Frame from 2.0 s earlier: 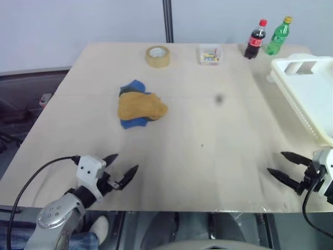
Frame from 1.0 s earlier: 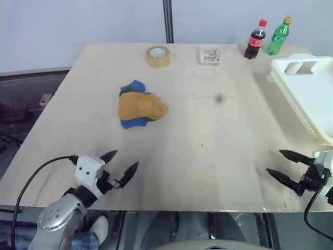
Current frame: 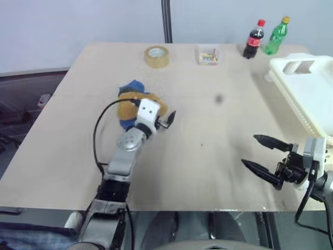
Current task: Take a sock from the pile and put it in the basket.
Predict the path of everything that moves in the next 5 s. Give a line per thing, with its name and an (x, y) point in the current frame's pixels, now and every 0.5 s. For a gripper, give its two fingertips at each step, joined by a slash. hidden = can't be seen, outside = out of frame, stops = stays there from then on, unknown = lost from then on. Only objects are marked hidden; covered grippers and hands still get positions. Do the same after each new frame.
mustard yellow sock: (142, 107) (142, 107) (146, 111) (177, 128) (197, 129) (196, 128) (194, 128) (191, 131) (207, 147) (213, 155) (213, 155)
left gripper: (156, 103)/(176, 110) (151, 104)/(169, 108) (161, 110)/(164, 112) (197, 127)/(201, 129) (213, 133)/(217, 135) (196, 129)/(204, 132) (178, 124)/(190, 129) (180, 133)/(184, 134) (195, 147)/(198, 149) (197, 147)/(214, 161) (184, 148)/(202, 163)
right gripper: (253, 136)/(241, 159) (255, 137)/(242, 159) (256, 137)/(241, 159) (257, 139)/(241, 160) (258, 140)/(242, 159) (255, 137)/(238, 157) (252, 135)/(235, 154) (251, 134)/(234, 152) (250, 134)/(233, 153) (254, 138)/(236, 157) (252, 132)/(235, 151)

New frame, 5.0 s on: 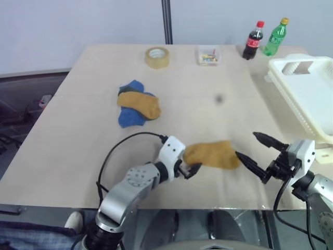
mustard yellow sock: (140, 103) (140, 103) (140, 103) (140, 103) (139, 102) (178, 105) (194, 109) (193, 110) (194, 110) (195, 111) (200, 116)
left gripper: (184, 148)/(202, 163) (155, 119)/(174, 123) (151, 110)/(168, 115) (151, 110)/(166, 114) (154, 110)/(157, 112) (193, 109)/(196, 110) (203, 109)/(208, 113) (188, 99)/(199, 108) (168, 101)/(178, 108) (166, 103)/(177, 110) (171, 109)/(178, 112)
right gripper: (252, 132)/(235, 151) (243, 129)/(227, 149) (240, 130)/(224, 151) (239, 131)/(223, 152) (239, 132)/(223, 153) (238, 132)/(222, 152) (245, 125)/(227, 142) (251, 117)/(231, 128) (217, 115)/(200, 123) (214, 118)/(206, 122) (214, 124)/(211, 126)

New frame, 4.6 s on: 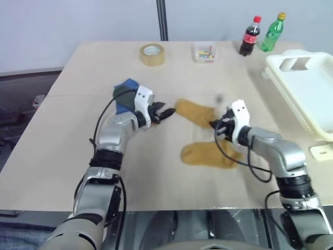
mustard yellow sock: (198, 114) (200, 116) (203, 119) (203, 120) (204, 120) (202, 122) (200, 130) (210, 139) (215, 150) (216, 152) (217, 152)
left gripper: (165, 104)/(176, 110) (172, 110)/(179, 113) (179, 116)/(182, 116) (181, 114)/(183, 114) (182, 113)/(184, 113) (182, 119)/(184, 119) (178, 131)/(180, 131) (184, 145)/(186, 144) (186, 155)/(188, 154) (187, 156)/(190, 155) (188, 154)/(194, 154)
right gripper: (212, 122)/(209, 123) (214, 125)/(212, 126) (216, 128)/(215, 129) (216, 129)/(214, 130) (215, 129)/(214, 131) (213, 130)/(212, 131) (214, 134)/(213, 135) (230, 141)/(228, 142) (237, 151)/(235, 152) (238, 150)/(235, 153) (235, 140)/(228, 151)

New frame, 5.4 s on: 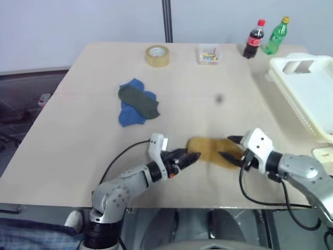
mustard yellow sock: (216, 153) (214, 153) (216, 153) (214, 154) (214, 154) (217, 155) (218, 155) (217, 154) (226, 153) (230, 154) (235, 155)
mustard yellow sock: (217, 152) (215, 152) (216, 152) (214, 153) (214, 153) (217, 154) (218, 154) (217, 153) (226, 152) (231, 153) (236, 154)
left gripper: (188, 150)/(201, 153) (180, 149)/(194, 154) (181, 141)/(195, 144) (189, 144)/(200, 138) (197, 146)/(204, 134) (203, 147)/(207, 137) (206, 158)/(209, 149) (203, 148)/(209, 138) (213, 144)/(218, 132) (219, 146)/(225, 133) (224, 147)/(232, 134)
right gripper: (227, 137)/(217, 152) (227, 143)/(218, 157) (227, 143)/(219, 157) (224, 144)/(215, 157) (222, 144)/(213, 157) (221, 143)/(212, 156) (221, 143)/(212, 156) (224, 142)/(215, 156) (237, 141)/(227, 155) (245, 143)/(234, 156) (252, 145)/(241, 157)

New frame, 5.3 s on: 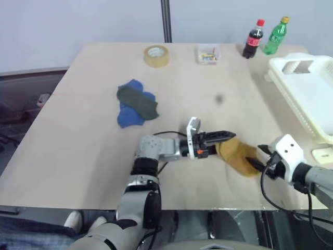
mustard yellow sock: (238, 156) (224, 155) (210, 155) (203, 157) (204, 157) (208, 157) (213, 157) (215, 156) (214, 156) (219, 154) (232, 145)
mustard yellow sock: (238, 155) (224, 154) (210, 153) (203, 156) (204, 156) (208, 156) (214, 156) (215, 155) (215, 155) (219, 153) (232, 144)
left gripper: (228, 147)/(236, 135) (216, 147)/(223, 135) (204, 148)/(209, 136) (194, 151)/(199, 135) (192, 149)/(197, 133) (196, 148)/(200, 133) (208, 148)/(211, 134) (212, 147)/(217, 133) (211, 147)/(217, 134) (204, 149)/(213, 146) (201, 143)/(213, 154)
right gripper: (257, 146)/(246, 158) (232, 145)/(223, 159) (209, 142)/(203, 157) (200, 139)/(198, 158) (216, 142)/(211, 159) (227, 139)/(219, 154) (231, 134)/(221, 147) (232, 140)/(219, 150) (223, 154)/(215, 158) (222, 158)/(219, 159) (236, 148)/(233, 150)

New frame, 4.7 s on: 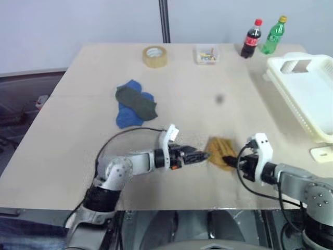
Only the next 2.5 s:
mustard yellow sock: (222, 154) (240, 140) (258, 126) (320, 86) (326, 99) (323, 96)
mustard yellow sock: (222, 153) (240, 139) (258, 124) (320, 85) (326, 98) (323, 95)
left gripper: (199, 150)/(210, 155) (203, 139)/(214, 153) (207, 127)/(219, 152) (213, 121)/(227, 145) (206, 118)/(221, 140) (194, 117)/(210, 137)
right gripper: (225, 157)/(222, 158) (243, 143)/(241, 144) (261, 129)/(259, 130) (321, 88)/(319, 90) (319, 90)/(310, 96) (307, 76)/(287, 86)

